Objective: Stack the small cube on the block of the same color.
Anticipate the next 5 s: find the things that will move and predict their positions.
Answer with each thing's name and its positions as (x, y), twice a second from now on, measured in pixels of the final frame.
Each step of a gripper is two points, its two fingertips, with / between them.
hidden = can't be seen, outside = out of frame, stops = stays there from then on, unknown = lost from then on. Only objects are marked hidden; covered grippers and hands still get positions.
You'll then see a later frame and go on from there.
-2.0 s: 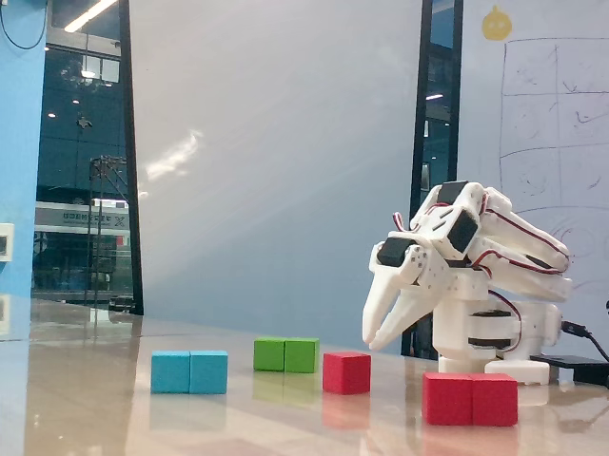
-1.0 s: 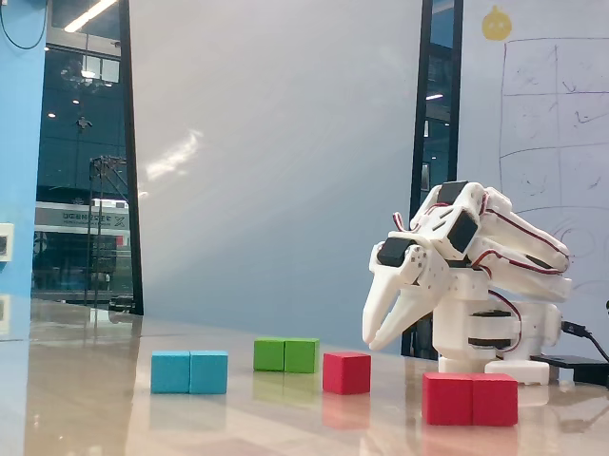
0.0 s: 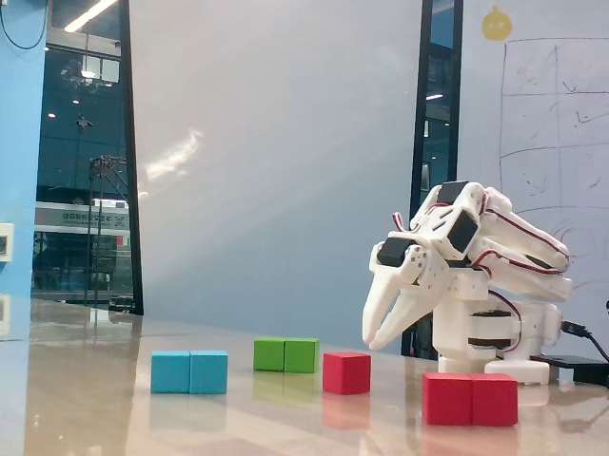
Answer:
small red cube: (346, 372) (346, 372) (346, 372) (346, 372) (346, 372) (346, 372) (346, 372) (346, 373) (340, 373) (325, 371) (321, 363)
gripper: (372, 346)/(372, 346) (370, 336)/(369, 335) (339, 260)/(338, 259) (357, 313)/(356, 312) (360, 321)/(343, 317) (371, 342)/(324, 342) (368, 364)/(321, 366) (364, 381)/(316, 384) (362, 384)/(337, 385) (341, 381)/(314, 380) (339, 379)/(313, 378)

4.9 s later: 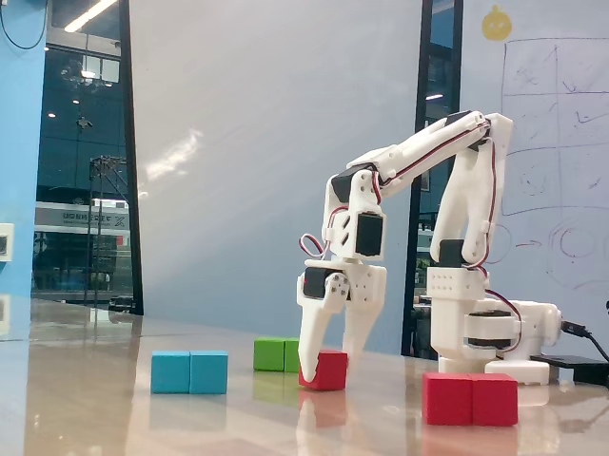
small red cube: (323, 370) (322, 322) (375, 245) (480, 226) (465, 297) (456, 329) (452, 339) (453, 355) stops
gripper: (340, 381)/(314, 379) (336, 345)/(313, 337) (379, 249)/(367, 227) (499, 253)/(504, 233) (490, 327)/(494, 320) (465, 350)/(463, 349) (465, 350)/(463, 349) (465, 350)/(463, 349) (462, 350)/(460, 348) (438, 347)/(426, 344) (321, 340)/(277, 330)

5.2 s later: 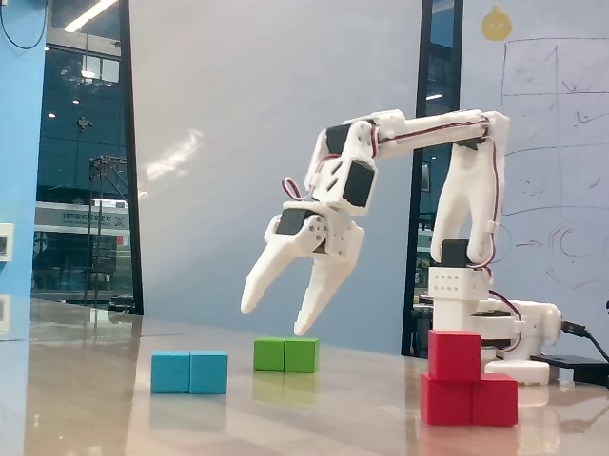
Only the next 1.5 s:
gripper: (295, 334)/(248, 315) (317, 338)/(305, 328) (335, 336)/(334, 335) (360, 343)/(360, 343)

